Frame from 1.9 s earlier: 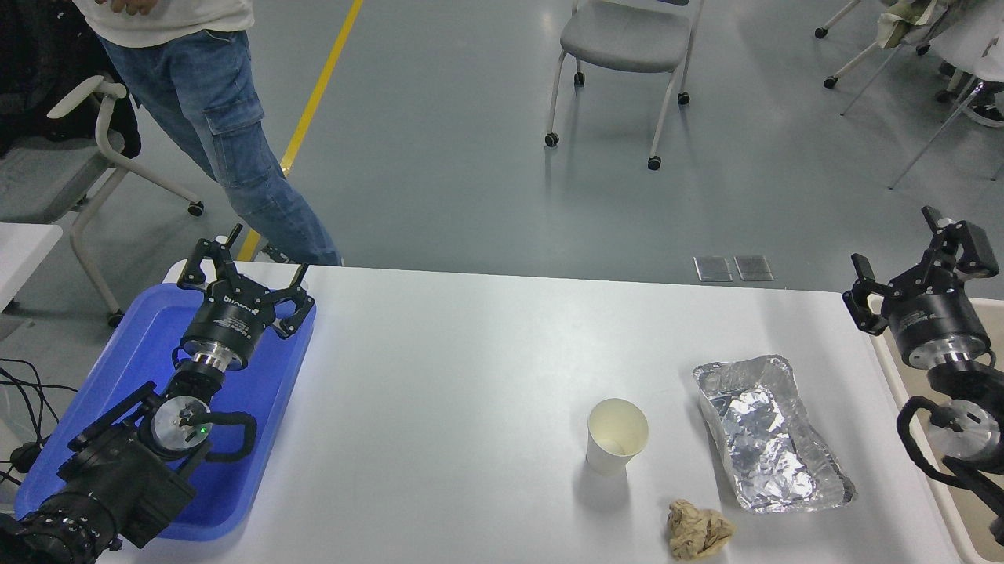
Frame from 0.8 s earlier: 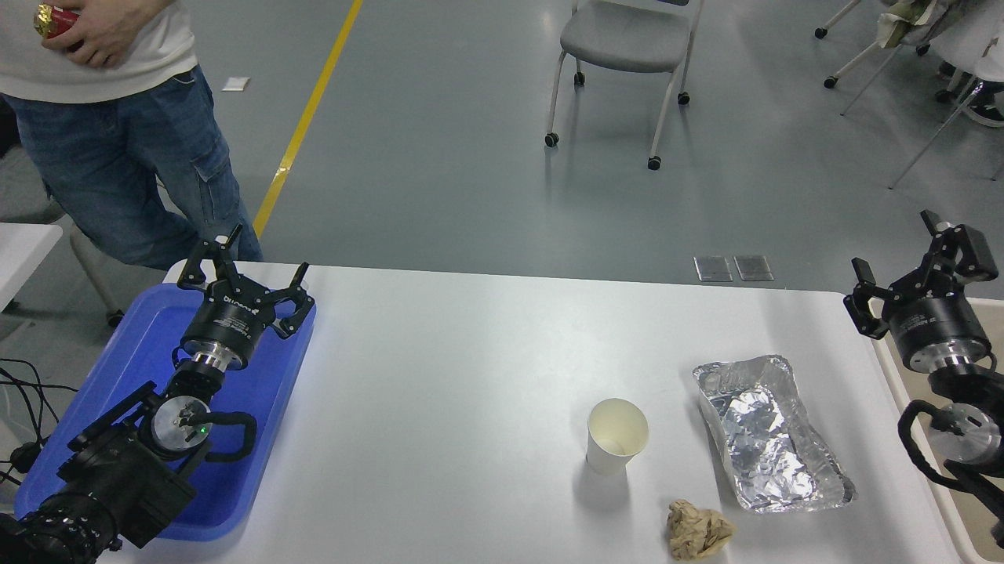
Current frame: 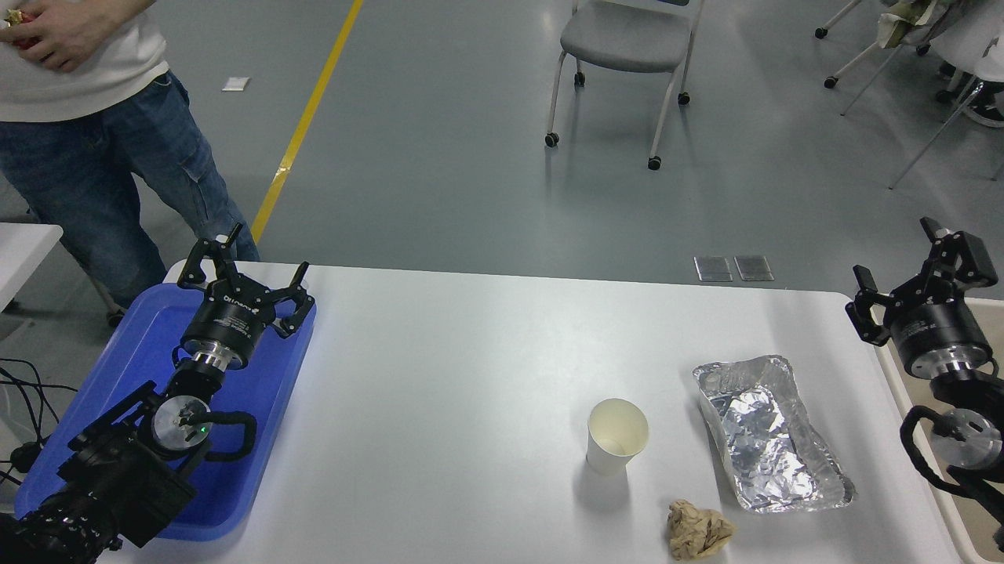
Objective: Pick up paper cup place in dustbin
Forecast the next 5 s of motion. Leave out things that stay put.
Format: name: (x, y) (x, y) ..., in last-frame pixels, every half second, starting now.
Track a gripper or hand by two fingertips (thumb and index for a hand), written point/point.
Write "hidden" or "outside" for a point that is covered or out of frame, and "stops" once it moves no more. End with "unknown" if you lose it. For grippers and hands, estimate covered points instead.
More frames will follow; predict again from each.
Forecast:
left hand: (11, 14)/(38, 50) (27, 13)/(45, 46) (19, 22)/(35, 45) outside outside (37, 112)/(47, 137) (42, 177)/(49, 198) (49, 171)/(55, 193) (52, 174)/(55, 194) (61, 188)/(63, 210) (58, 178)/(61, 199)
right hand: (16, 8)/(2, 38) (27, 9)/(25, 42) (14, 12)/(27, 50) (6, 58)/(19, 98) (14, 69)/(26, 117) (118, 66)/(131, 103) (229, 97)/(243, 106) (218, 92)/(229, 103) (213, 83)/(226, 94) stops
robot's right gripper: (920, 222)/(858, 266) (893, 223)/(844, 273) (828, 231)/(840, 283) (822, 272)/(872, 308) (809, 266)/(884, 279) (773, 270)/(855, 269) (720, 300)/(794, 297) (634, 347)/(693, 342) (613, 396)/(670, 380) (605, 435)/(655, 418) (627, 431)/(627, 431)

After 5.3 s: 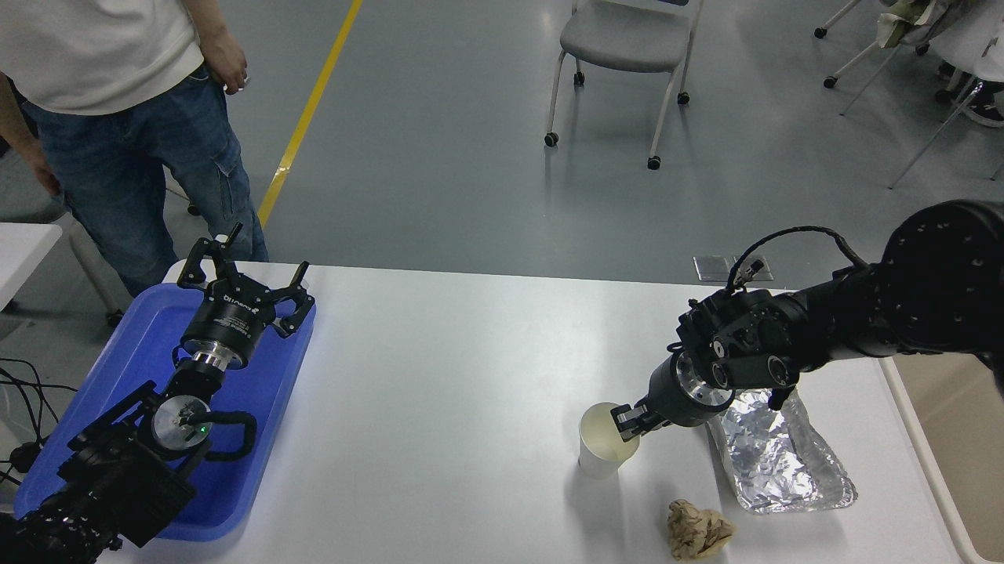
white paper cup: (607, 439) (636, 414) (689, 350) (744, 294) (863, 278) hidden hidden hidden hidden hidden hidden
robot's right gripper: (632, 433)/(632, 433) (651, 419)/(651, 419) (727, 352)/(727, 352) (787, 274)/(787, 274) (874, 274)/(874, 274) outside outside outside outside outside outside

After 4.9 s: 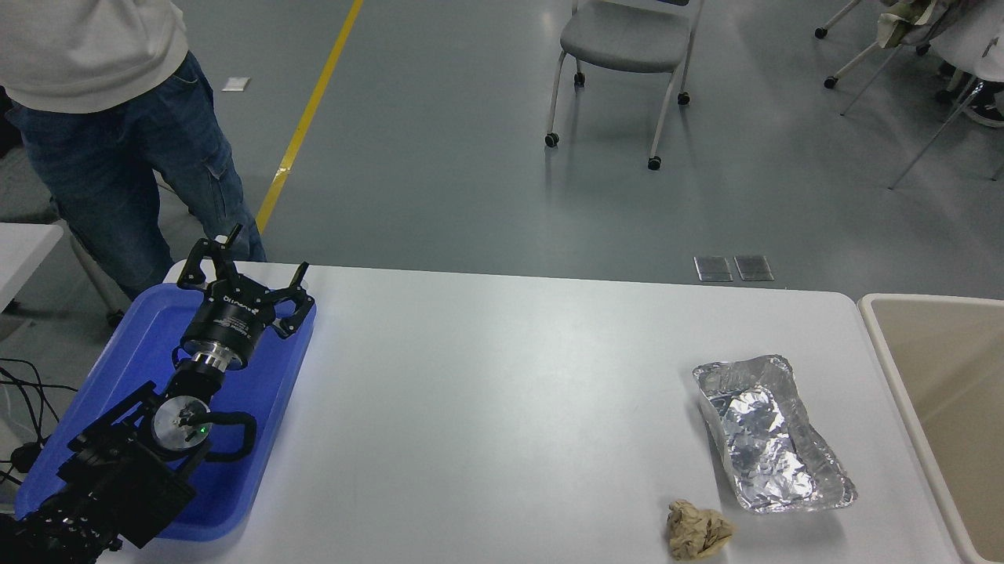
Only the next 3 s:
robot's right gripper: outside outside outside outside (988, 285)/outside (901, 301)/(993, 323) (788, 274)/(877, 264)

